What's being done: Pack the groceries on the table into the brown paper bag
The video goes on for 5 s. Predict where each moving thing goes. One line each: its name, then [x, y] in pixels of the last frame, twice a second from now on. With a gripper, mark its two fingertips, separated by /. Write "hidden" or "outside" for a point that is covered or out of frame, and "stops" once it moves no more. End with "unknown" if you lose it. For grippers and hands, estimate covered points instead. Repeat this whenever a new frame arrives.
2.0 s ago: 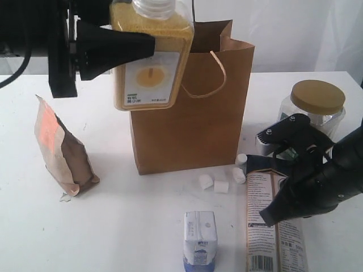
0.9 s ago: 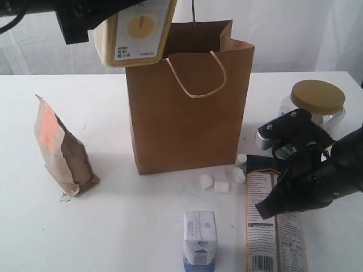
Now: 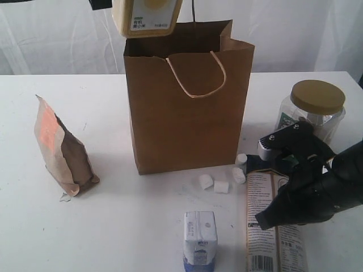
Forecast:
yellow millet bottle: [149, 3] [175, 15] [177, 18] [178, 18] hidden hidden hidden hidden hidden hidden hidden
brown paper bag: [188, 99] [188, 99] [188, 99] [188, 101] [188, 109] [191, 96] stops
robot's right gripper: [277, 212]/[277, 212] [277, 217]/[277, 217] [277, 218]/[277, 218] [277, 221]/[277, 221] [276, 222]/[276, 222] [277, 224]/[277, 224] [277, 219]/[277, 219] [282, 195]/[282, 195] outside outside outside

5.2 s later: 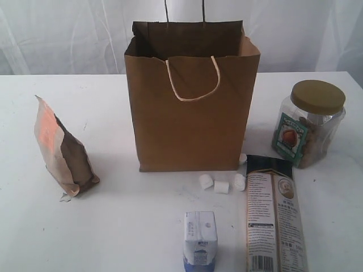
nut jar with gold lid: [310, 124] [309, 123] [308, 123] [307, 123] [305, 122] [305, 122] [321, 132] [332, 139] [333, 139] [333, 147] [333, 162]
robot's right gripper: outside outside [318, 108]/[318, 108] [329, 141]/[329, 141] [343, 96]/[343, 97] [292, 43]/[292, 43] [296, 85]/[296, 85] [329, 87]/[329, 87] [331, 99]/[331, 99] [329, 120]/[329, 120] [360, 160]/[360, 160]

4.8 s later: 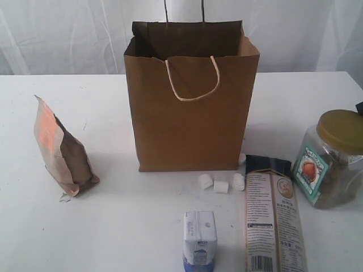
nut jar with gold lid: [333, 159] [333, 166] [331, 159] [329, 144] [327, 133] [327, 133] [323, 129] [320, 126] stops
robot's right gripper: [339, 142]/[339, 142] outside [316, 221]/[316, 221] [302, 188]/[302, 188] [287, 149]/[287, 149] outside [361, 154]/[361, 154] [322, 133]/[323, 133] outside outside [345, 72]/[345, 72]

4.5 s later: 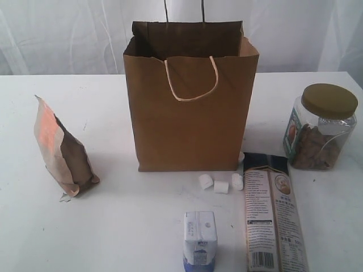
nut jar with gold lid: [320, 126] [320, 126] [319, 126] [324, 147] [330, 167] [334, 172] [336, 175] stops
robot's right gripper: outside [348, 68]/[348, 69] [324, 96]/[324, 96] [322, 121]/[322, 121] outside outside outside [335, 199]/outside [355, 208]/outside [341, 231]/outside [317, 192]/outside

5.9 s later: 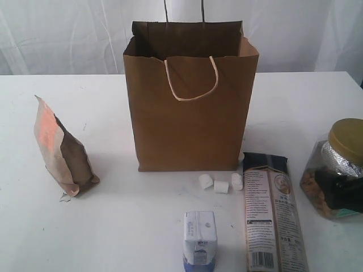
nut jar with gold lid: [343, 168] [348, 163] [358, 157] [349, 106] [329, 36] [304, 10] [275, 6] [246, 3] [218, 4] [211, 10] [210, 15]
robot's right gripper: [320, 175]/outside [324, 168]/outside [348, 140]/outside [353, 86]/outside [324, 1]/[358, 10] outside outside outside outside outside [209, 11]/[223, 1]

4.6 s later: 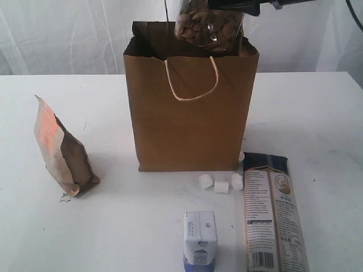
nut jar with gold lid: [210, 11] [210, 16] [211, 27] [212, 39] hidden hidden hidden hidden hidden hidden hidden
robot's right gripper: outside [209, 12]/[223, 1] [209, 12]/[223, 1] [208, 10]/[224, 1] [207, 6]/outside [207, 2]/outside outside outside outside stops

